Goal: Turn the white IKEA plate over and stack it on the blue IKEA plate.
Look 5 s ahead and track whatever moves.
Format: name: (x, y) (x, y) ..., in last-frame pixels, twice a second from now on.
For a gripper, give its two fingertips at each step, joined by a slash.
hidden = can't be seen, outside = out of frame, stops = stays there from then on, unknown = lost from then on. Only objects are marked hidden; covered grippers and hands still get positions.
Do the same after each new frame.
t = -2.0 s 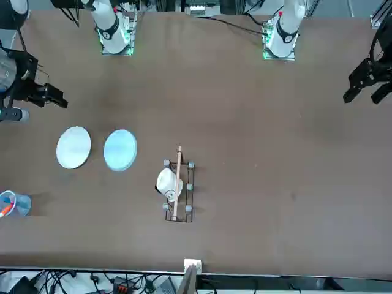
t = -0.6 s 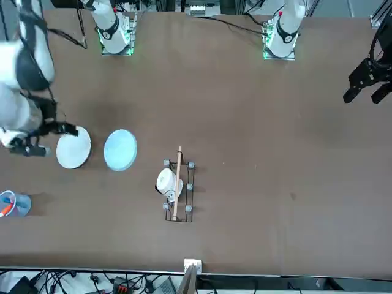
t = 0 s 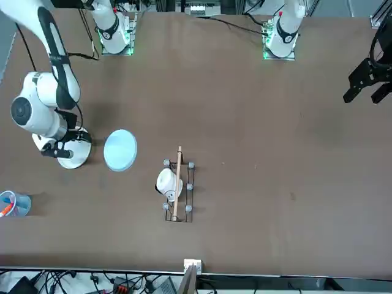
white plate: (73, 148) (73, 148) (73, 148) (75, 146) (77, 144) (79, 142) (97, 140) (115, 138) (124, 138) (126, 140) (127, 141)
left gripper: (91, 140)/(88, 138) (93, 145)/(89, 142) (94, 150)/(90, 146) (94, 145)/(90, 141) (94, 140)/(90, 137) (94, 135)/(91, 132) (101, 128)/(98, 128) (107, 122)/(106, 123) (111, 119)/(109, 122) (111, 120)/(109, 124) (113, 122)/(111, 126)

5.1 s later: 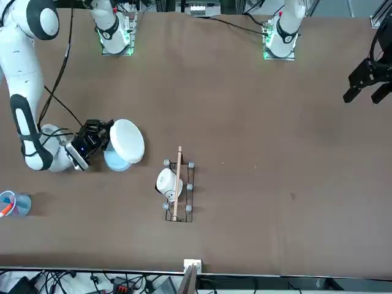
white plate: (127, 141) (129, 143) (129, 142) (126, 143) (123, 145) (120, 147) stops
left gripper: (113, 123)/(111, 126) (117, 125)/(115, 129) (115, 125)/(113, 129) (112, 127)/(110, 133) (108, 127)/(108, 141) (102, 124)/(106, 148) (93, 126)/(98, 149) (84, 128)/(89, 148) (66, 134)/(68, 154) (68, 145)/(63, 159) (95, 156)/(89, 154)

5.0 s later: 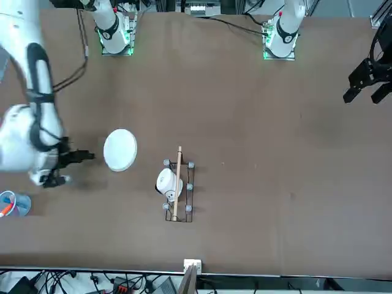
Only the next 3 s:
left gripper: (95, 156)/(89, 154) (117, 151)/(113, 149) (117, 150)/(113, 148) (104, 149)/(101, 147) (90, 141)/(87, 138) (73, 126)/(71, 123) (57, 111)/(55, 108)

